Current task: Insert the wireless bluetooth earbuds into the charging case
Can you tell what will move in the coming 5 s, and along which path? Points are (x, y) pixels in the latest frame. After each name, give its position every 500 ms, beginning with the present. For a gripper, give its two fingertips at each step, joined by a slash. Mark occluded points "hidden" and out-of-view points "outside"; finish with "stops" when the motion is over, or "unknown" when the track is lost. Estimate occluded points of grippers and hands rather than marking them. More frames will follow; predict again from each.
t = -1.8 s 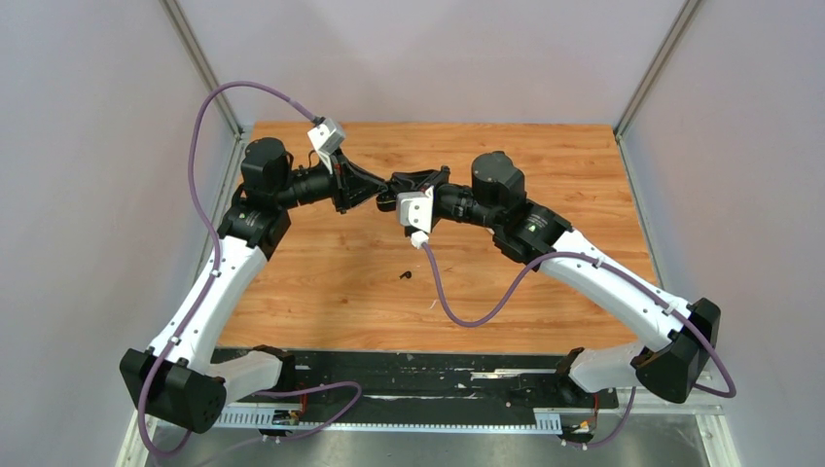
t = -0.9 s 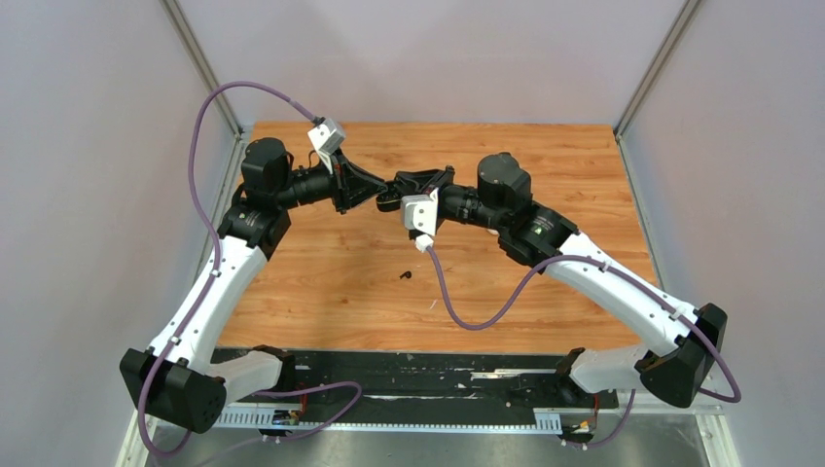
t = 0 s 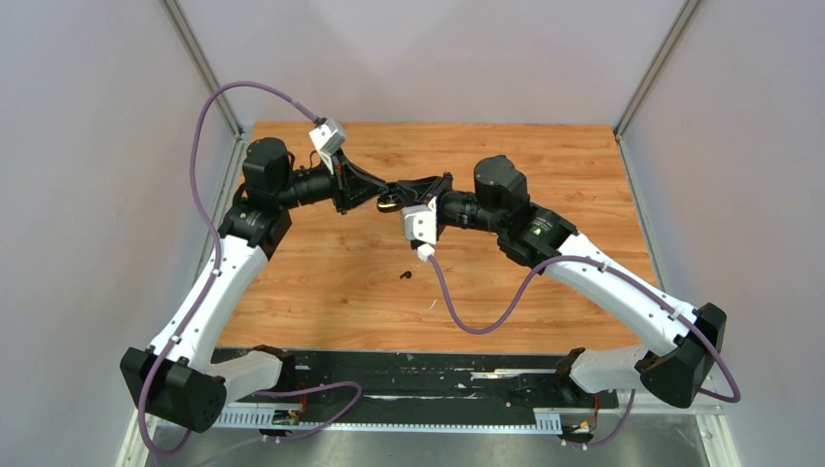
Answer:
robot's right gripper: (396, 194)/(396, 189) (398, 195)/(397, 190) (399, 197)/(398, 192) (399, 193)/(397, 188) (398, 192)/(396, 180) (395, 189)/(394, 174) (396, 193)/(395, 178) (399, 203)/(398, 186) (432, 207)/(438, 188) (413, 209)/(418, 192) (401, 197)/(404, 185)

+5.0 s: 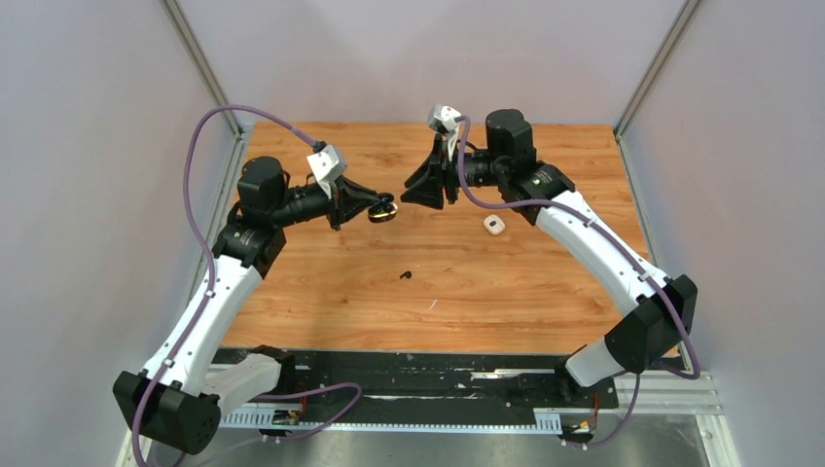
black charging case: (383, 208) (357, 195) (349, 189) (344, 186) (339, 182) (339, 182) (342, 184) (350, 185) (366, 182) (370, 176) (373, 178)
robot's left gripper: (377, 195)/(378, 198) (349, 184)/(352, 186) (326, 170)/(329, 171) (326, 169)/(329, 170) (327, 171)/(330, 172) (327, 172)/(330, 173) (329, 173)/(331, 174) (337, 178)/(340, 179) (357, 172)/(359, 173) (361, 167)/(363, 167) (364, 168)/(367, 169)
robot's right gripper: (401, 197)/(405, 185) (421, 238)/(428, 231) (410, 274)/(419, 269) (404, 276)/(413, 272) (403, 276)/(411, 272) (402, 276)/(410, 272) (405, 275)/(409, 272) (409, 250)/(410, 248) (401, 168)/(402, 166) (376, 171)/(376, 169) (368, 178)/(368, 175)

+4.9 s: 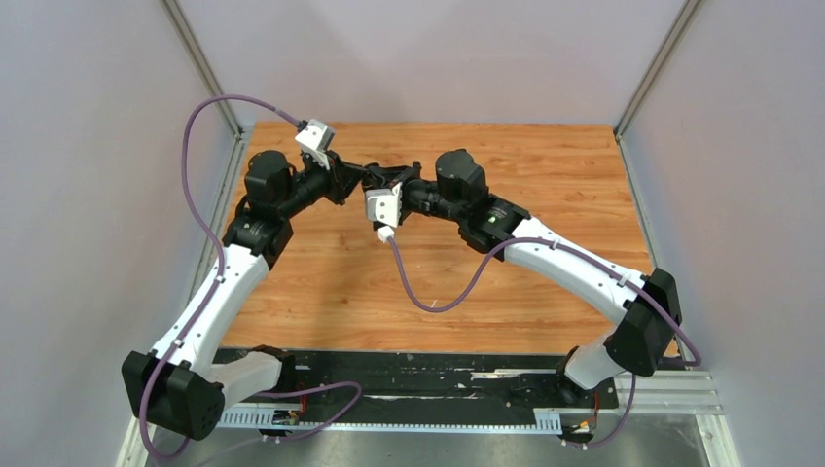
black charging case: (373, 178) (373, 178) (373, 178) (373, 178) (373, 178) (374, 179) (375, 179) (381, 188) (395, 177) (401, 174) (400, 172)
robot's left gripper: (364, 168)/(366, 170) (367, 168)/(369, 170) (366, 168)/(368, 170) (366, 168)/(368, 169) (365, 167)/(367, 169) (366, 168)/(368, 170) (367, 169)/(369, 171) (374, 176)/(376, 178) (389, 164)/(391, 167) (394, 162)/(395, 164) (395, 158)/(396, 160)
robot's right gripper: (369, 177)/(369, 174) (366, 180)/(366, 177) (369, 176)/(369, 174) (369, 176)/(369, 174) (370, 179)/(370, 176) (372, 185)/(371, 175) (372, 188)/(371, 170) (413, 165)/(422, 140) (422, 200)/(423, 183) (409, 197)/(407, 182) (403, 188)/(402, 180)

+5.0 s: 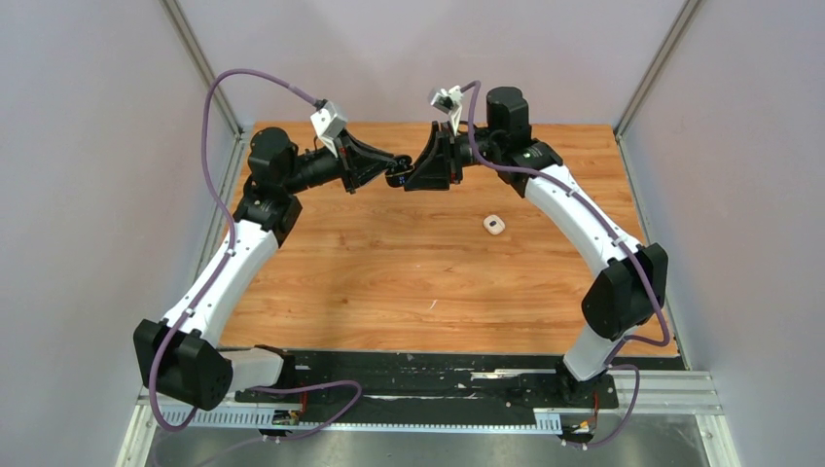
black charging case: (400, 172) (399, 170) (398, 168) (398, 169) (401, 169) (402, 171) (402, 172) (404, 176) (434, 214) (453, 243) (454, 248)
robot's left gripper: (395, 158)/(396, 160) (394, 158)/(396, 160) (393, 155)/(394, 157) (392, 156)/(393, 158) (381, 135)/(396, 155) (388, 141)/(399, 148) (401, 164)/(403, 164) (400, 166)/(402, 170) (361, 153)/(380, 156) (350, 178)/(372, 179) (343, 183)/(367, 186)
robot's right gripper: (403, 186)/(402, 180) (403, 185)/(402, 182) (400, 181)/(399, 177) (401, 180)/(400, 177) (405, 181)/(405, 178) (407, 184)/(406, 179) (406, 182)/(406, 177) (407, 182)/(408, 178) (444, 218)/(446, 218) (450, 253)/(454, 255) (444, 242)/(466, 251)

